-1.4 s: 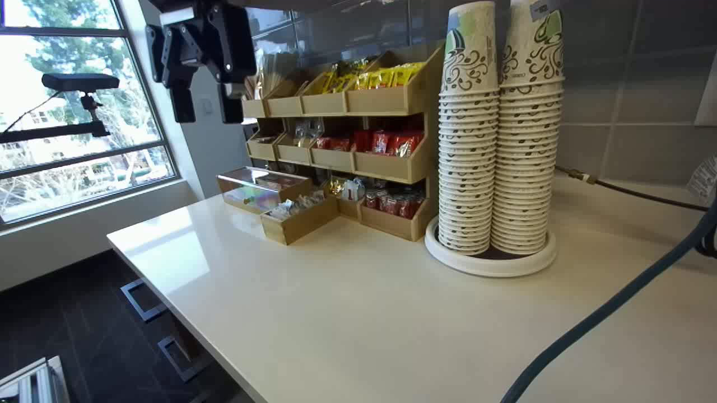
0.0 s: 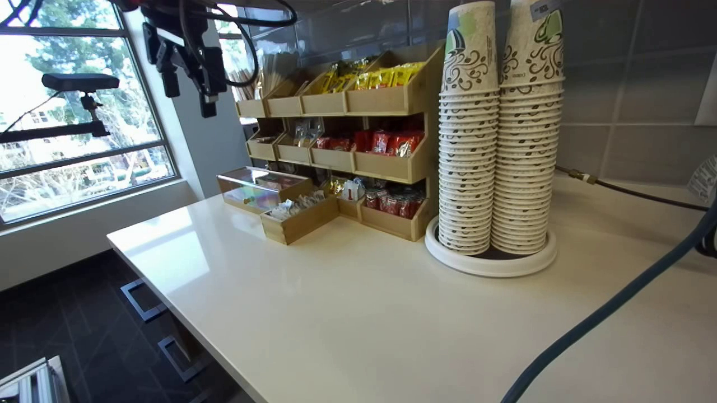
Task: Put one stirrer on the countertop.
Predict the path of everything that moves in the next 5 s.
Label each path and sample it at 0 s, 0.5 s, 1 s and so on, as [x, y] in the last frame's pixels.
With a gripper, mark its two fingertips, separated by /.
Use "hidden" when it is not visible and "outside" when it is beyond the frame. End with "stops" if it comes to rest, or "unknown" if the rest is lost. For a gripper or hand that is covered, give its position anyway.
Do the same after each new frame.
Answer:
gripper: [209, 117]/[176, 99] [231, 101]/[208, 79] [231, 102]/[209, 79] [242, 102]/[225, 74] [278, 95]/[265, 66] [291, 91]/[281, 69] [300, 94]/[289, 71] [305, 90]/[299, 78] [306, 86]/[305, 85] [306, 83]/[306, 82] [308, 64]/[307, 62]

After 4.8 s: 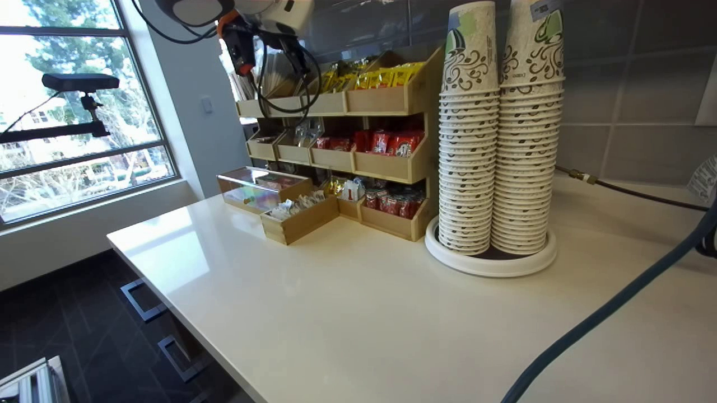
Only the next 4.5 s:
yellow stirrer stick: [326, 82] [303, 85] [280, 88] [254, 105] [226, 146] [209, 184] [204, 208] [211, 226] [225, 245] [225, 245]
gripper: [307, 73]/[306, 72] [308, 51]/[308, 49] [294, 57]/[294, 55] [269, 86]/[268, 84] [245, 134]/[244, 133] [227, 171]/[227, 170] [226, 195]/[226, 194] [225, 207]/[226, 205] [221, 216]/[226, 200] [220, 204]/[228, 180]

